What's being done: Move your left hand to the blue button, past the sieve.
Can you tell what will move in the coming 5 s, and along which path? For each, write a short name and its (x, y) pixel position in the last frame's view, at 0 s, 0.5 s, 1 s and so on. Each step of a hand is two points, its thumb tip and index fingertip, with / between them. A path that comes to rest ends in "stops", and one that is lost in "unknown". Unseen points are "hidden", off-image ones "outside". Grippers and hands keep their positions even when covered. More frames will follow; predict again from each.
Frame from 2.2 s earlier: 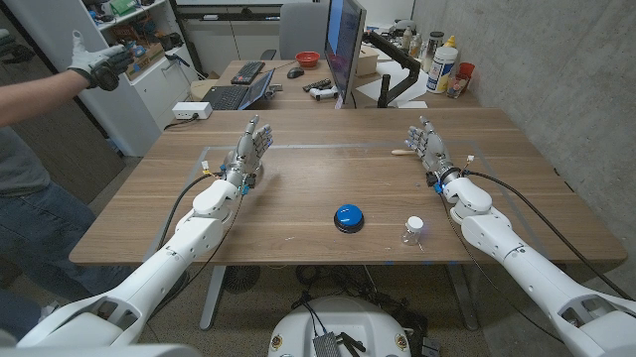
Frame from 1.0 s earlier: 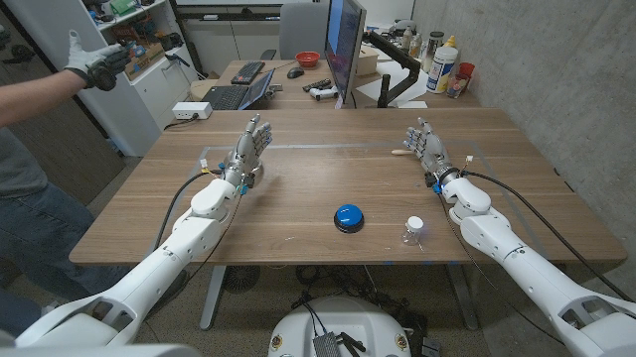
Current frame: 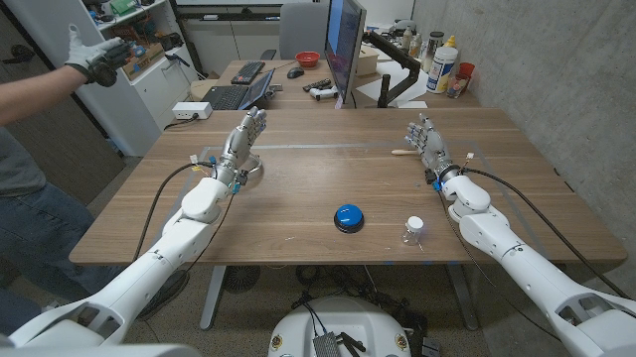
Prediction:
left robot hand: (255, 110)/(262, 110) (260, 111)/(264, 105) (268, 112)/(270, 103) (276, 119)/(278, 102) (283, 126)/(286, 101) (290, 131)/(293, 102) (298, 137)/(303, 107) (306, 143)/(313, 113) (314, 152)/(323, 121) (323, 160)/(334, 128) (330, 167)/(342, 136)
gloved human hand on the right: (73, 26)/(120, 39) (72, 25)/(119, 38) (70, 24)/(118, 37) (70, 25)/(118, 38) (70, 26)/(117, 38) (70, 26)/(117, 39) (68, 25)/(116, 38) (66, 23)/(115, 36) (65, 22)/(114, 35) stops
gloved human hand on the left: outside outside outside outside outside outside outside (0, 42)/(6, 26) (0, 46)/(16, 29) (1, 49)/(23, 34) (4, 54)/(30, 37)

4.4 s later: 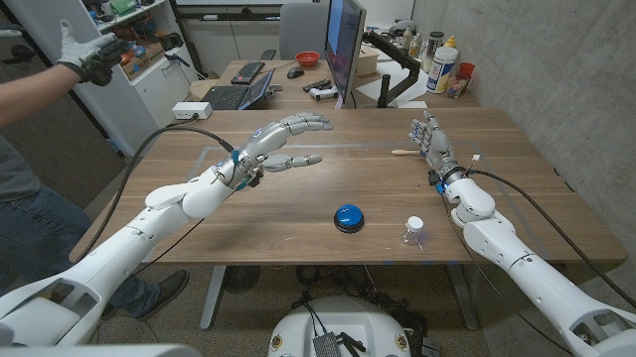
left robot hand: (321, 159)/(332, 127) (329, 165)/(340, 135) (336, 172)/(348, 142) (342, 178)/(355, 149) (345, 187)/(359, 159) (348, 192)/(362, 166) (351, 195)/(366, 171) (353, 202)/(369, 177) (350, 207)/(367, 182) (349, 213)/(366, 190) (348, 219)/(364, 196)
right robot hand: (425, 112)/(414, 121) (426, 112)/(415, 120) (427, 111)/(416, 120) (428, 110)/(416, 119) (429, 110)/(416, 119) (428, 111)/(416, 118) (427, 111)/(414, 117) (427, 108)/(415, 116) (426, 104)/(414, 113) (422, 100)/(411, 111) (422, 97)/(411, 109)
gloved human hand on the right: (64, 21)/(113, 34) (62, 19)/(112, 33) (61, 18)/(111, 32) (61, 19)/(112, 32) (61, 18)/(112, 32) (59, 16)/(110, 30) (57, 14)/(108, 27) (56, 13)/(107, 26) (49, 10)/(101, 22) (49, 8)/(99, 19) (48, 7)/(98, 17)
gloved human hand on the left: (0, 49)/(22, 33) (3, 53)/(28, 37) (7, 57)/(35, 41) (12, 62)/(40, 46) (15, 66)/(44, 52) (18, 68)/(47, 54) (21, 69)/(51, 57) (18, 72)/(49, 60) (13, 73)/(42, 64) (9, 78)/(36, 68) (6, 81)/(32, 70)

